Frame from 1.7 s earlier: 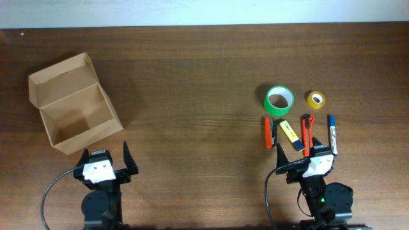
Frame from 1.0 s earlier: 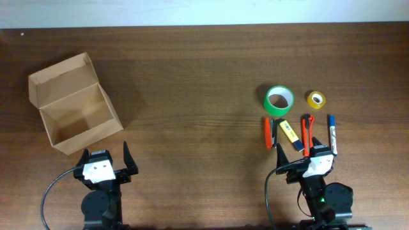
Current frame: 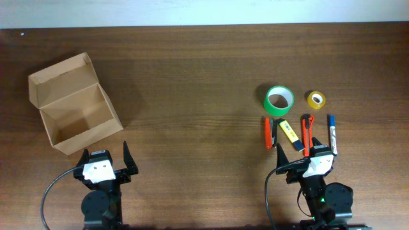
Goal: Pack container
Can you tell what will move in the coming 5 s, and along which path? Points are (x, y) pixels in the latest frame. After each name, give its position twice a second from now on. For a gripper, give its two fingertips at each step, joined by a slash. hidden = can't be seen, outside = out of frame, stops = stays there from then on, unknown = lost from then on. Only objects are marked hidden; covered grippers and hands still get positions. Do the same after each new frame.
robot's left gripper: (89, 150)/(124, 143) (89, 150)/(124, 143) (89, 150)/(124, 143) (89, 150)/(124, 143) (89, 150)/(124, 143) (90, 145)/(126, 140) (56, 66)/(102, 60) (66, 38)/(109, 41) (82, 82)/(112, 73) (98, 96)/(121, 83) (111, 109)/(121, 101)

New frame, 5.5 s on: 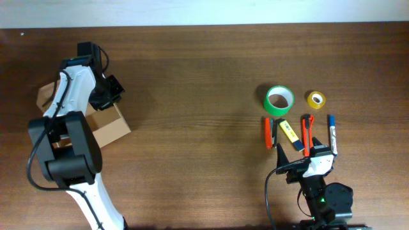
open cardboard box: (83, 108) (96, 101) (102, 99) (101, 99) (101, 98) (103, 96) (103, 96) (102, 99) stops
robot's left gripper: (116, 104)/(118, 102) (134, 67)/(138, 66) (132, 62)/(138, 59) (131, 82)/(140, 77) (127, 98)/(135, 91) (133, 96)/(141, 89) (133, 95)/(141, 89) (130, 95)/(140, 88) (125, 94)/(135, 88) (125, 93)/(136, 87) (129, 96)/(138, 91)

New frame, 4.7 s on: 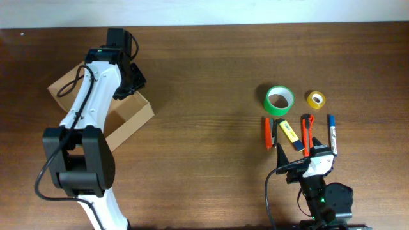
open cardboard box: (100, 102) (99, 100) (100, 98) (109, 55) (148, 44) (187, 64) (207, 74) (223, 79) (229, 84) (228, 86) (228, 88)
robot's left gripper: (126, 94)/(136, 88) (134, 95)/(135, 94) (135, 96)/(135, 96) (144, 56)/(144, 56) (191, 64)/(191, 64) (225, 83)/(225, 83) (239, 94)/(239, 94) (254, 97)/(254, 97) (256, 103)/(256, 103) (250, 106)/(258, 108) (241, 92)/(264, 98)

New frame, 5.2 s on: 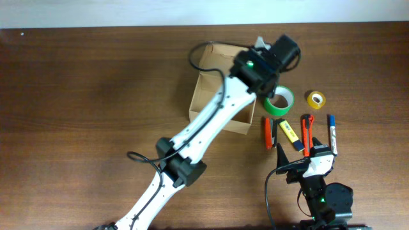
robot's left gripper: (239, 77)/(264, 83) (163, 32)/(194, 34) (62, 73)/(95, 66) (42, 104)/(70, 88) (44, 103)/(72, 86) stops
robot's right gripper: (279, 144)/(312, 139) (279, 144)/(312, 139) (279, 144)/(312, 139) (279, 144)/(312, 139) (280, 144)/(312, 139) (285, 137)/(316, 136) (280, 93)/(313, 94) (277, 78)/(305, 82) (290, 83)/(318, 87) (283, 98)/(309, 102) (284, 107)/(295, 109)

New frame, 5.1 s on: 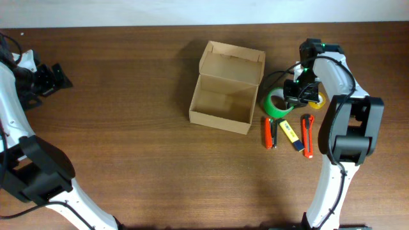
green tape roll: (278, 103) (280, 95) (292, 45) (234, 65) (215, 87) (226, 83) (217, 88) (214, 93) (211, 97) stops
robot's right gripper: (288, 107)/(290, 107) (290, 98)/(291, 98) (303, 51)/(303, 51) (230, 64)/(231, 64) (237, 87)/(237, 87) (235, 78)/(235, 78) (228, 87)/(228, 87) (222, 94)/(222, 94) (221, 95)/(221, 95) (219, 97)/(222, 96) (216, 100)/(226, 96)

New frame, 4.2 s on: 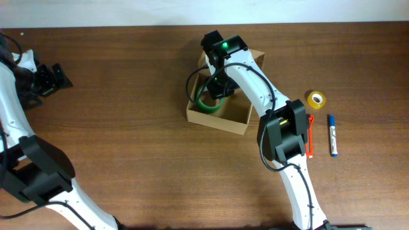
small yellow tape roll: (316, 100) (316, 100) (316, 100) (316, 100) (316, 100) hidden hidden (316, 100) (316, 100) (316, 100) (323, 105)
robot's right gripper: (221, 96)/(221, 96) (215, 98)/(226, 95) (216, 93)/(228, 89) (265, 65)/(287, 59) (295, 119)/(324, 120) (307, 113)/(332, 121) (312, 88)/(337, 98) (321, 93)/(346, 104) (318, 100)/(342, 111) (318, 102)/(339, 112) (321, 107)/(335, 113)

